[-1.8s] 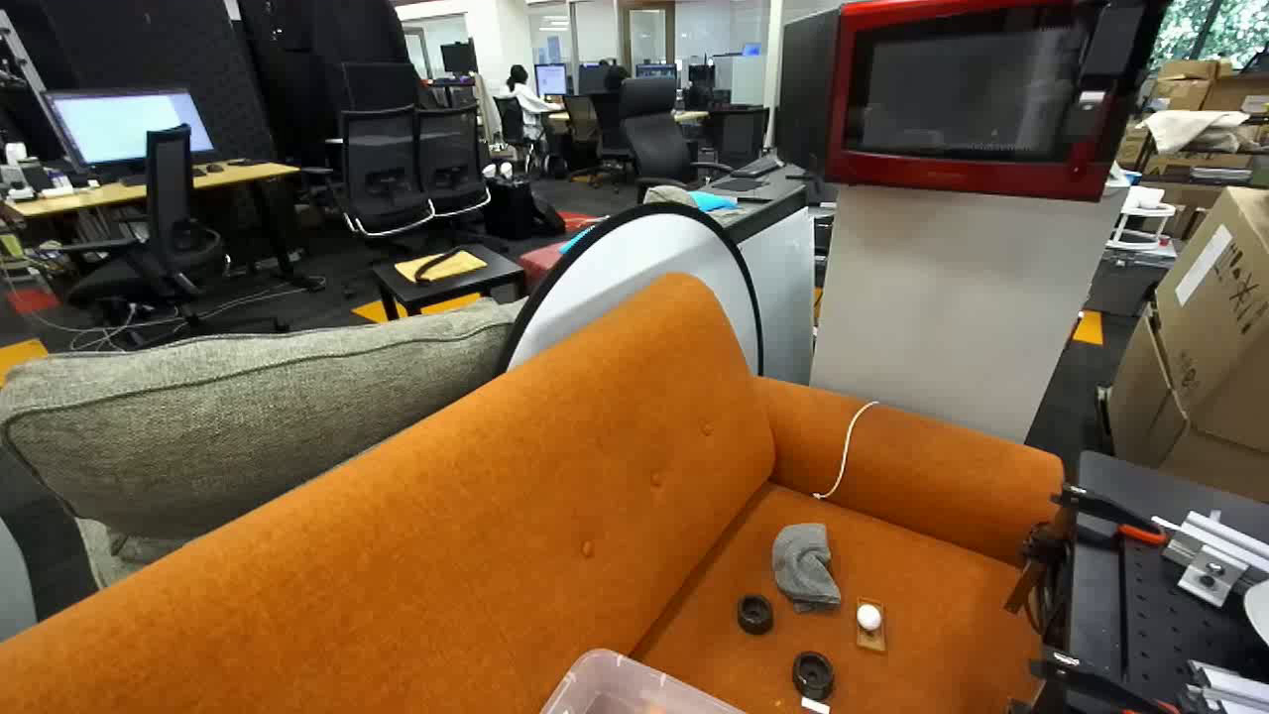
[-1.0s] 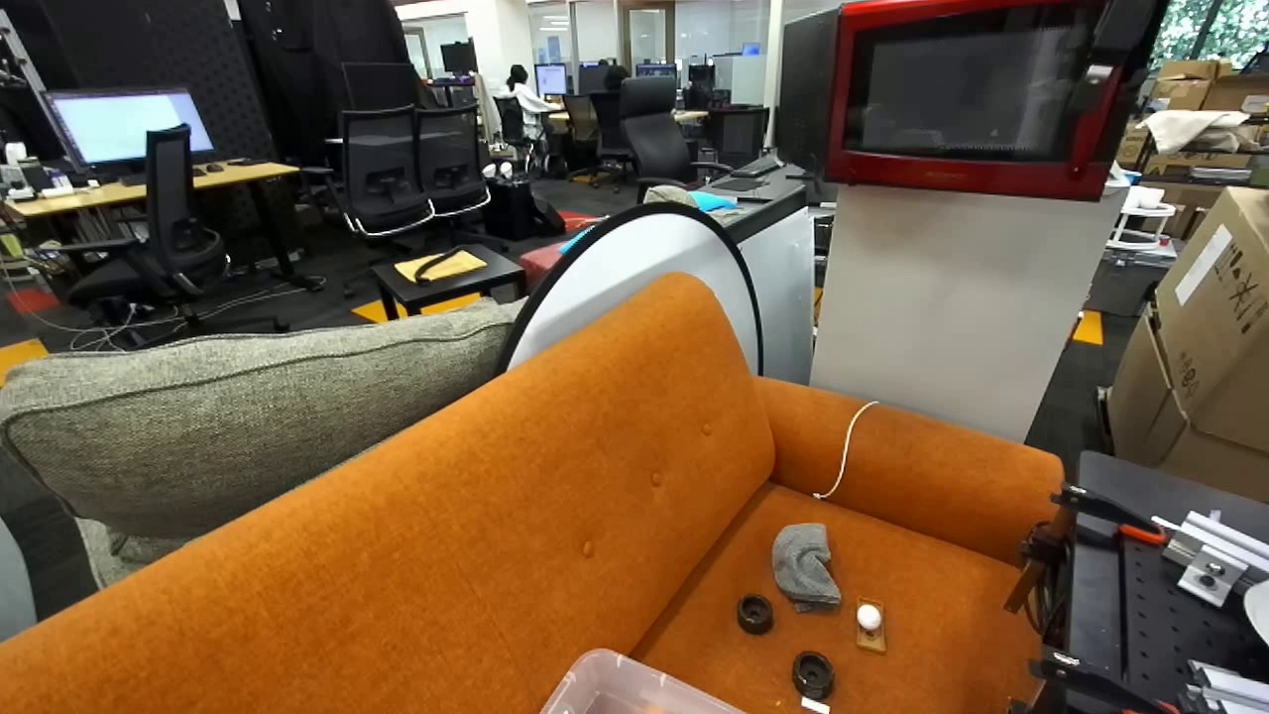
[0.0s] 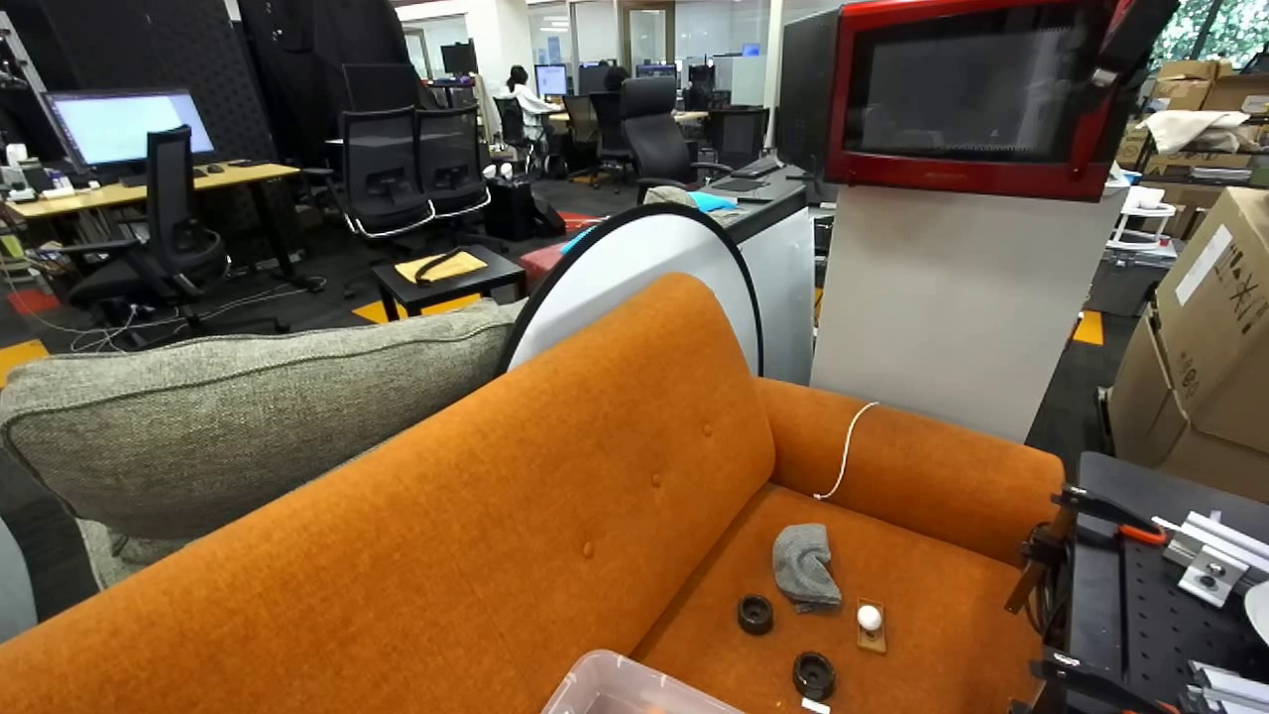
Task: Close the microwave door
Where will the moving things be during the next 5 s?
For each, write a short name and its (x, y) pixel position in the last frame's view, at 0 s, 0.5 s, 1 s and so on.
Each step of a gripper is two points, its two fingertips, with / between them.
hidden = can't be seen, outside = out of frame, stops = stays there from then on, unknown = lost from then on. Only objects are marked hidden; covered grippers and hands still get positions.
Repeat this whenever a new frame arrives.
black robot gripper: (1083, 113)/(1097, 113) (1104, 102)/(1115, 106) (1116, 93)/(1129, 102) (1096, 93)/(1129, 105) (1058, 101)/(1116, 111) (1048, 98)/(1111, 108) (1047, 102)/(1109, 110) (1052, 104)/(1108, 110) (1058, 105)/(1107, 110) (1060, 104)/(1104, 108) (1052, 99)/(1097, 103)

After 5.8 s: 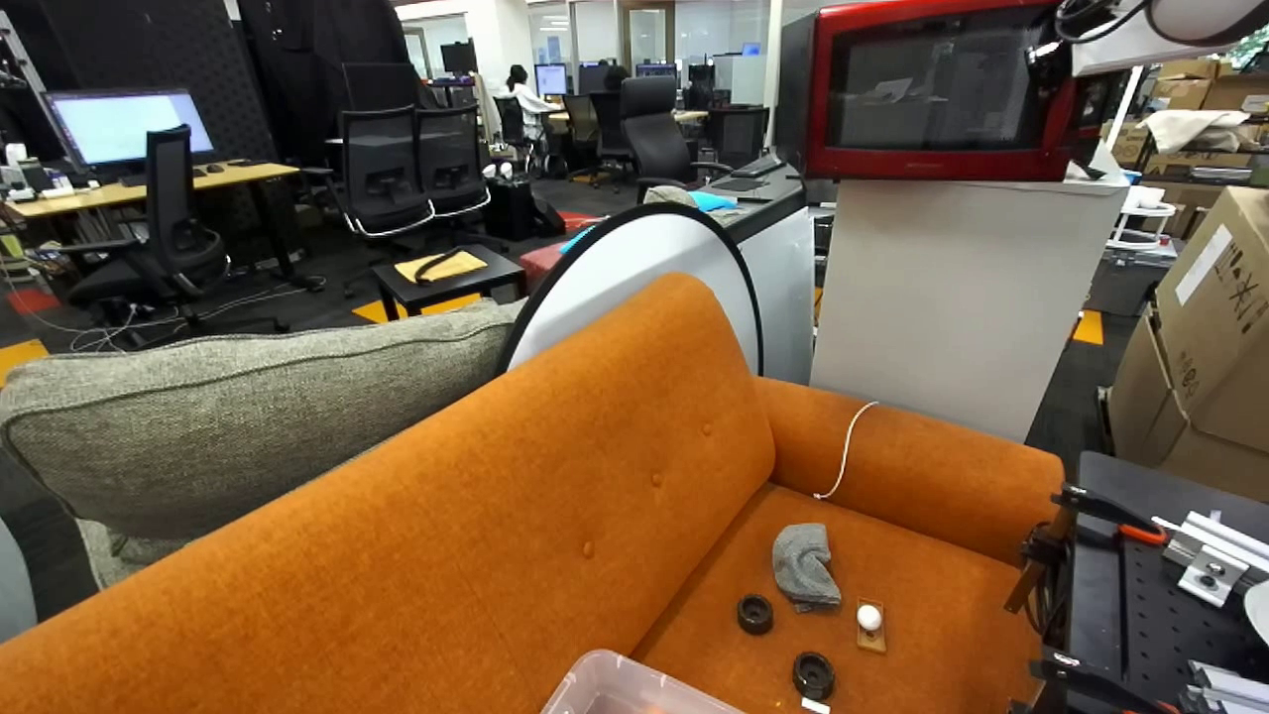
red microwave door: (948, 87) (955, 86) (962, 84) (974, 81) (981, 79) (980, 79) (976, 79) (972, 79) stops
black robot gripper: (1039, 91)/(1085, 95) (1048, 86)/(1089, 90) (1056, 80)/(1094, 86) (1073, 76)/(1103, 81) (1089, 73)/(1108, 77) (1086, 73)/(1104, 77) (1081, 71)/(1099, 75) (1076, 71)/(1093, 75) (1069, 71)/(1085, 75) (1061, 71)/(1077, 75) (1055, 71)/(1071, 75)

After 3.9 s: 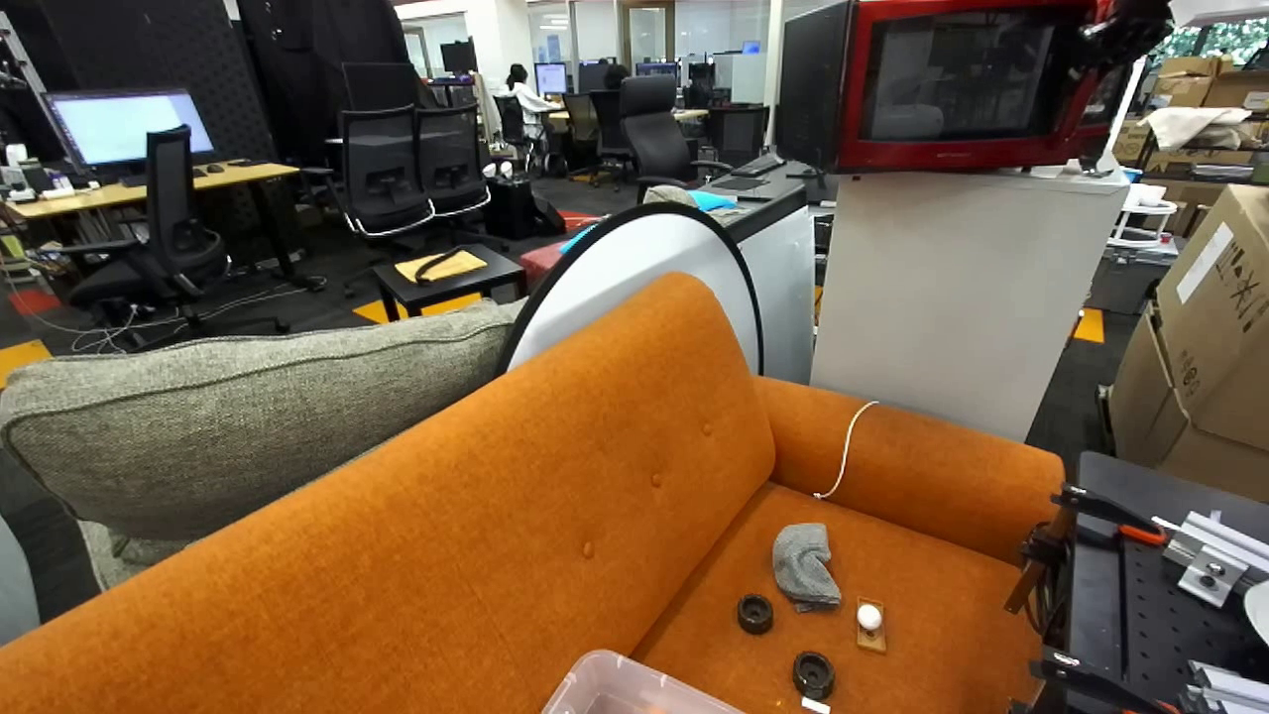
black robot gripper: (1071, 71)/(1087, 75) (1063, 71)/(1079, 75) (1056, 71)/(1072, 75) (1055, 71)/(1071, 75) (1055, 71)/(1071, 75) (1055, 71)/(1071, 75) (1041, 74)/(1058, 78) (1031, 77)/(1049, 81) (1038, 80)/(1056, 84) (1063, 82)/(1081, 87) (1107, 86)/(1122, 91)

